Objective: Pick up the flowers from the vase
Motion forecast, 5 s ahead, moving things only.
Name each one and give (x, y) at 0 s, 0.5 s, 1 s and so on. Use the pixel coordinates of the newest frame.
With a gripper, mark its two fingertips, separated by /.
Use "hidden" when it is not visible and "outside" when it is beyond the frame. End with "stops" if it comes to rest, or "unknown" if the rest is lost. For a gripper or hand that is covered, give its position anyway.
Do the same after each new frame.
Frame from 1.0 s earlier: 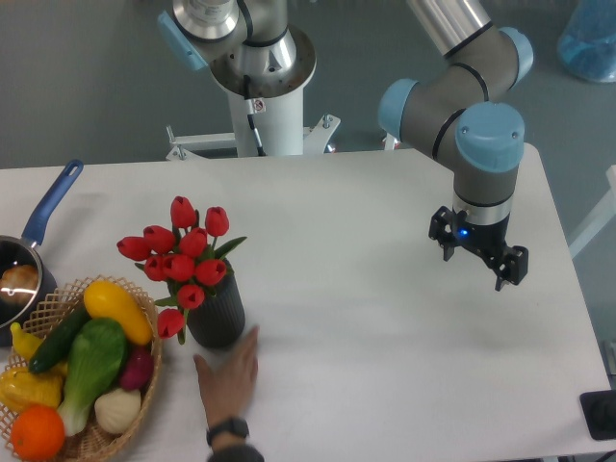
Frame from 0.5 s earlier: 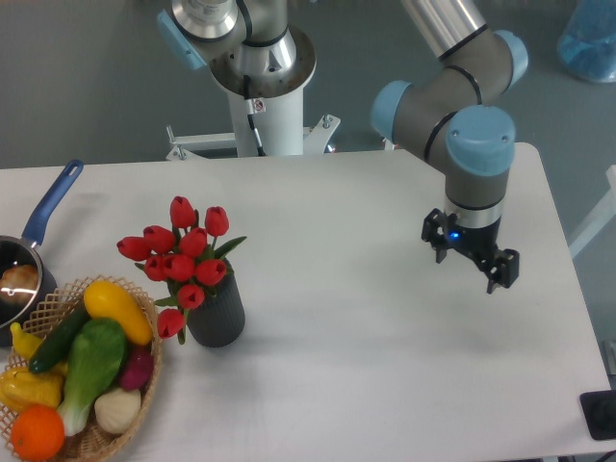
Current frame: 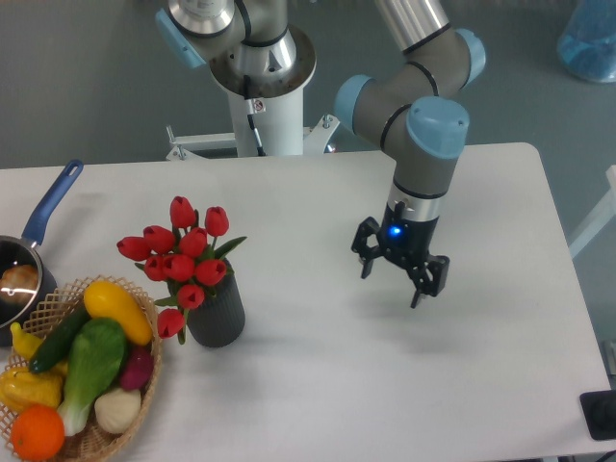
red tulip bouquet: (183, 264) (183, 264) (183, 264) (183, 264) (183, 264) (176, 261) (174, 267) (174, 267) (179, 244) (194, 209) (216, 183)
gripper: (413, 303)/(367, 277) (375, 292)/(328, 265) (326, 277)/(280, 246) (277, 276)/(233, 239) (246, 288)/(206, 247) (224, 291)/(187, 247) (200, 280)/(199, 279) (201, 276)/(201, 276) (205, 253)/(205, 253) (218, 227)/(218, 227) (231, 205)/(231, 205)

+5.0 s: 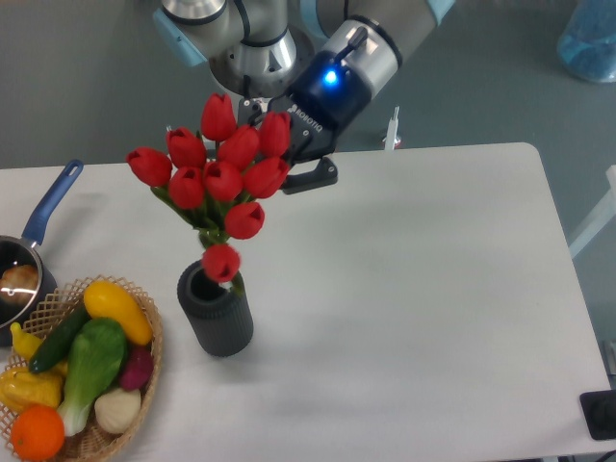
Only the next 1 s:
red tulip bouquet: (216, 183) (328, 183) (398, 248)
gripper: (231, 205)/(231, 205) (340, 197)/(340, 197) (420, 253)/(420, 253)

